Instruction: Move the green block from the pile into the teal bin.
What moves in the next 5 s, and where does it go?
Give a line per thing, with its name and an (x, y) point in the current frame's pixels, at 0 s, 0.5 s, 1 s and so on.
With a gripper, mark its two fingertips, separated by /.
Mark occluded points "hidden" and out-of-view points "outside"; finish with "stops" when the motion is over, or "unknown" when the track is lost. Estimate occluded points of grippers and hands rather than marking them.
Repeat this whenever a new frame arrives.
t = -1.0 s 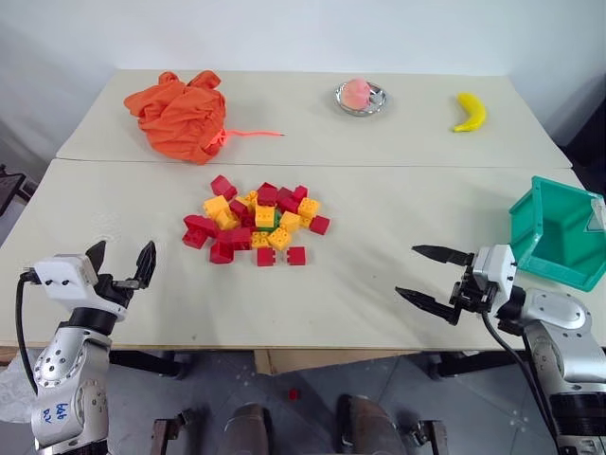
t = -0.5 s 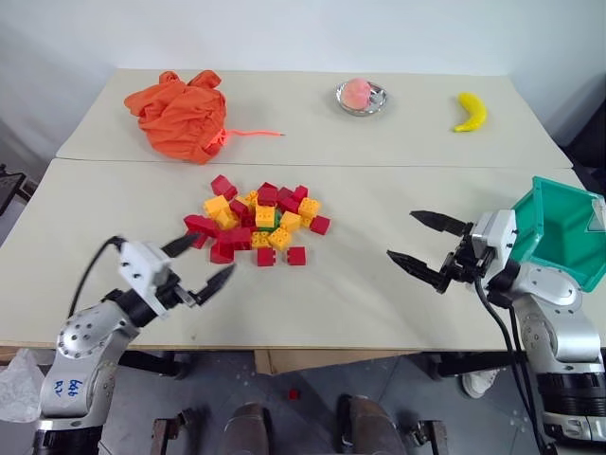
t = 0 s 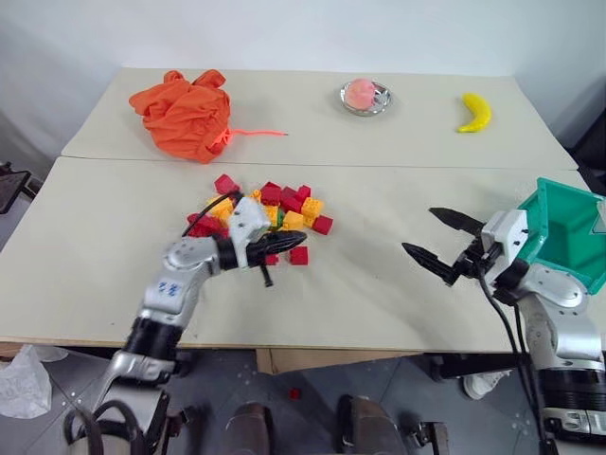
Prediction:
green block: (272, 221) (272, 219) (269, 219) (269, 219) (270, 219) (272, 219) (269, 220) (296, 206) (389, 250) (415, 255) (422, 255)
red block: (271, 195) (230, 169) (222, 167) (218, 165) (219, 165) (221, 164) (218, 165) hidden (222, 164) (224, 164) (229, 163)
yellow block: (269, 215) (268, 202) (263, 197) (261, 193) hidden hidden hidden (276, 195) (272, 198) hidden (277, 198)
yellow block: (283, 238) (283, 238) (280, 238) (279, 239) (280, 238) (282, 238) (287, 232) (299, 228) hidden (297, 229) (302, 227)
left gripper: (301, 234)/(307, 236) (246, 174)/(249, 176) (209, 210)/(216, 217) (151, 244)/(169, 259) (204, 229)/(211, 251) (256, 214)/(253, 243) (280, 212)/(275, 233) (307, 196)/(301, 218) (390, 225)/(383, 260) (353, 223)/(353, 267) (274, 244)/(281, 290)
right gripper: (428, 209)/(401, 244) (423, 199)/(396, 234) (415, 201)/(388, 236) (407, 202)/(381, 238) (412, 203)/(383, 238) (416, 204)/(386, 239) (423, 206)/(392, 239) (442, 209)/(408, 240) (483, 235)/(441, 264) (474, 239)/(436, 268) (423, 241)/(396, 269)

